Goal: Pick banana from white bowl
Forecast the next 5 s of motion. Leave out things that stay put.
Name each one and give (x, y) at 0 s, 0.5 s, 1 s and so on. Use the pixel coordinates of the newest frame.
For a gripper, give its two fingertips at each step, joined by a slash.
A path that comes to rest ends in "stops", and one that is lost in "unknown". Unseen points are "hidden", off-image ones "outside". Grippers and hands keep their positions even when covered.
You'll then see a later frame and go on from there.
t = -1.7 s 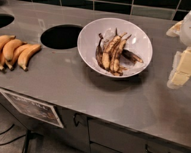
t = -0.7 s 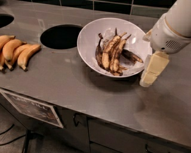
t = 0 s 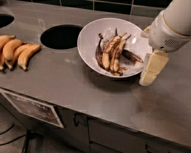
robot gripper: (141, 36)/(143, 85) (129, 29)/(144, 80) (124, 25)/(143, 77) (118, 23)/(143, 74) (105, 23)/(142, 68) (102, 22)/(141, 66) (97, 23)/(138, 64) (93, 27)/(137, 64) (92, 31)/(137, 66) (92, 35)/(135, 66) (95, 41)/(131, 65)

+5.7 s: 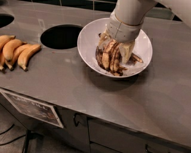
robot gripper: (99, 48)/(124, 64) (102, 50)/(125, 65) (102, 52)/(126, 68) (102, 54)/(126, 69) (102, 55)/(126, 70) (105, 56)/(125, 68) (107, 56)/(126, 66) (106, 57)/(125, 66) (105, 59)/(125, 66) (106, 60)/(126, 66) (105, 61)/(125, 67)

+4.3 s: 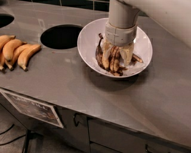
brown-spotted banana: (118, 54) (118, 54) (118, 54) (118, 54) (118, 54) (118, 54) (118, 55) (116, 55) (116, 55) (116, 53) (125, 48)
robot gripper: (106, 59)/(126, 66) (105, 60)/(125, 67) (105, 61)/(126, 67) (106, 61)/(127, 68) (108, 61)/(129, 68) (108, 61)/(126, 68) (108, 62)/(121, 68) (107, 63)/(120, 68) (107, 64)/(118, 68) (108, 61)/(119, 65) (115, 56)/(127, 61)

